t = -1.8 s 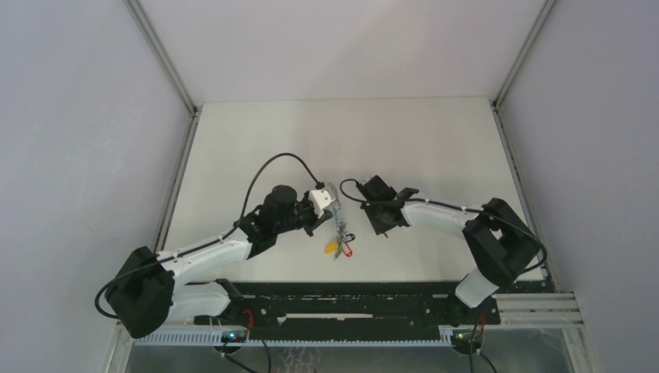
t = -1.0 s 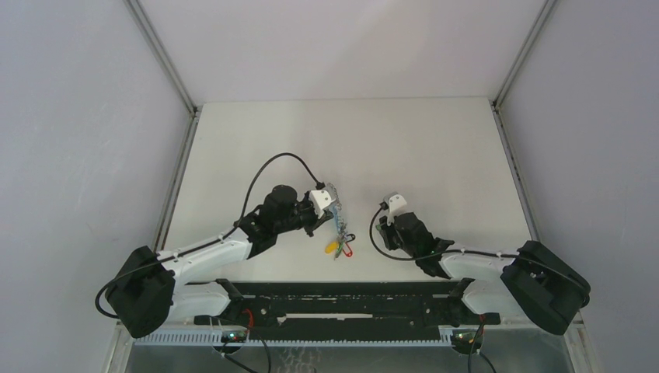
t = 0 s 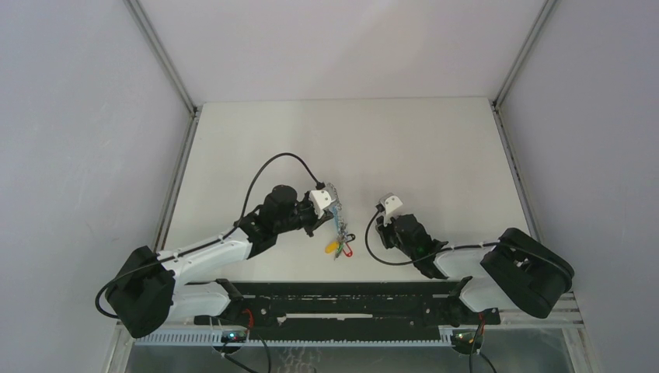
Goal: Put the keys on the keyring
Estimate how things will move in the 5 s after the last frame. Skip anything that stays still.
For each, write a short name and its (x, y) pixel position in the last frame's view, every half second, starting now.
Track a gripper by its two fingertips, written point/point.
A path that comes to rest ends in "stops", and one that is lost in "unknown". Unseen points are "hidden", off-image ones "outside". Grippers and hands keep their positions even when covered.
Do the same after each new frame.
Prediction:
metal keyring with blue handle and tagged keys: (338, 222) (338, 222) (338, 222) (338, 222) (338, 225) (339, 228) (341, 233) stops
key with green tag: hidden hidden hidden (372, 222) (367, 225) (363, 227) (352, 232) (348, 235) stops
robot's left gripper: (333, 216)/(333, 216) (333, 216)/(333, 216) (333, 216)/(333, 216) (334, 216)/(334, 216) (336, 220)/(336, 220) (339, 224)/(339, 224) (341, 229)/(341, 229) stops
robot's right gripper: (376, 227)/(379, 225) (375, 225)/(377, 224) (376, 225)/(377, 224) (372, 216)/(372, 216) (370, 214)/(371, 214) (364, 221)/(364, 221) (354, 228)/(354, 228) (352, 229)/(352, 229) stops

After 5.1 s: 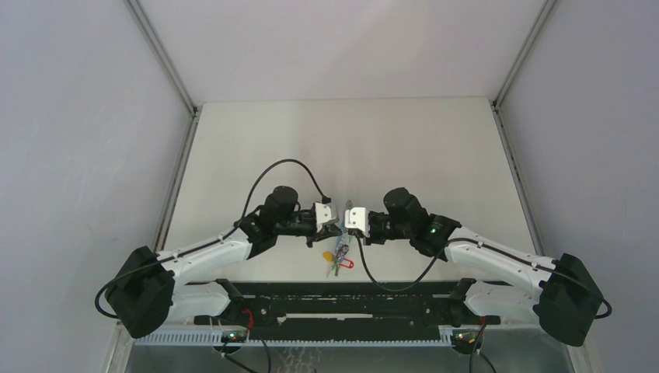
robot's left gripper: (342, 233)/(342, 233) (342, 234)/(342, 234) (342, 233)/(342, 233) (342, 232)/(342, 232) (341, 225)/(341, 225) stops
robot's right gripper: (350, 232)/(350, 232) (349, 232)/(349, 231) (346, 231)/(346, 230) (345, 231)/(345, 230) (346, 228)/(346, 227) (345, 226)/(345, 226) (351, 233)/(351, 230) (353, 217)/(354, 212) (344, 219)/(344, 215) stops

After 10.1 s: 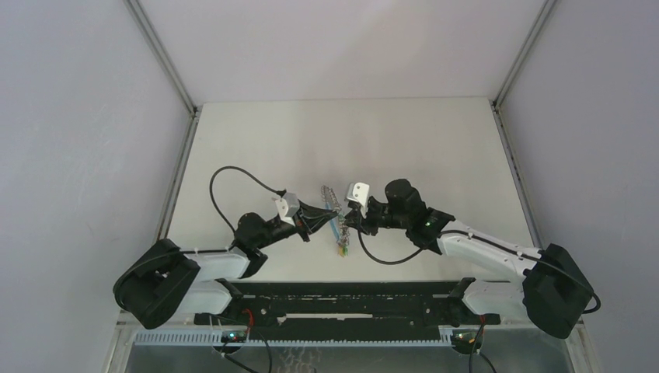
key with green tag: (343, 219) (342, 218) (341, 219) (341, 221) (356, 229) (356, 226) (359, 232) stops
robot's right gripper: (344, 222)/(345, 218) (342, 222)/(344, 216) (340, 217)/(341, 213) (340, 217)/(340, 216) (347, 213)/(347, 213) (349, 210)/(349, 210) (346, 214)/(346, 213) (345, 215)/(345, 215) (348, 215)/(348, 214) (356, 211)/(356, 211) (353, 217)/(353, 217)

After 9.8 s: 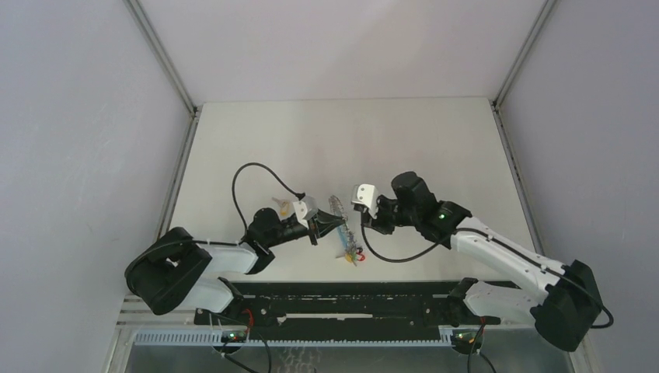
key with green tag: (350, 241) (347, 240) (348, 241) (350, 242) (346, 241) (345, 242) (345, 242) (344, 241) (345, 247) (350, 260) (356, 251)
robot's left gripper: (345, 219)/(345, 219) (342, 230)/(342, 230) (343, 233)/(343, 233) (343, 233)/(343, 233) (343, 233)/(343, 233) (344, 233)/(344, 233) (344, 233)/(344, 233) (345, 232)/(345, 232) (345, 232)/(345, 232) (345, 233)/(345, 233) (342, 214)/(345, 223)
robot's right gripper: (362, 223)/(363, 217) (360, 216)/(361, 209) (353, 227)/(353, 220) (354, 221)/(354, 217) (357, 224)/(358, 221) (362, 224)/(365, 221) (353, 221)/(356, 218) (349, 225)/(351, 222) (346, 228)/(348, 226) (343, 228)/(343, 228) (344, 218)/(344, 218)

